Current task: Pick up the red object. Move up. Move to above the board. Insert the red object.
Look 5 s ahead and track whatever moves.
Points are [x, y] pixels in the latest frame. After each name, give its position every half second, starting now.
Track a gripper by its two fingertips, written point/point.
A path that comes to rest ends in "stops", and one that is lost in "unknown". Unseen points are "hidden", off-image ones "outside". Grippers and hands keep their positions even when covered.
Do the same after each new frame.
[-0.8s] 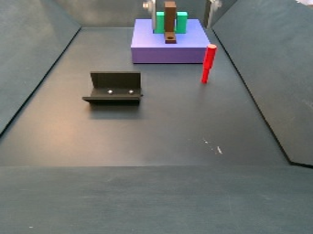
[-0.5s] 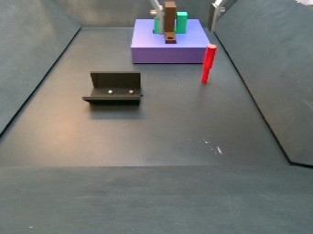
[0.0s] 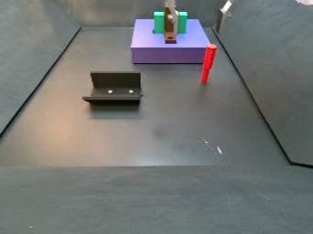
red peg: [208, 64] [208, 64] [208, 64] [208, 64] [211, 64] [213, 64] [215, 63] [217, 57] [220, 34] hidden hidden
gripper: [176, 33]/[216, 32] [187, 43]/[223, 43] [196, 47]/[230, 47] [196, 59]/[229, 60] [205, 61]/[220, 62] [204, 62]/[219, 62] [207, 60]/[222, 61] [206, 58]/[221, 58] [213, 20]/[230, 21] outside outside

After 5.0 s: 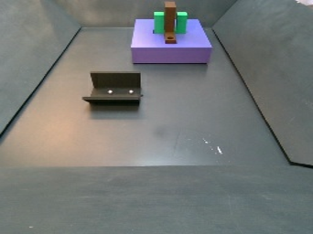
red peg: hidden hidden hidden hidden hidden [170, 8] [170, 11] [170, 14] [170, 18] [171, 22] [172, 26]
gripper: outside outside outside outside outside [162, 3]/[176, 3] [162, 5]/[176, 5] [162, 10]/[176, 10] [162, 13]/[176, 14] [164, 16]/[177, 16] [164, 23]/[177, 23]

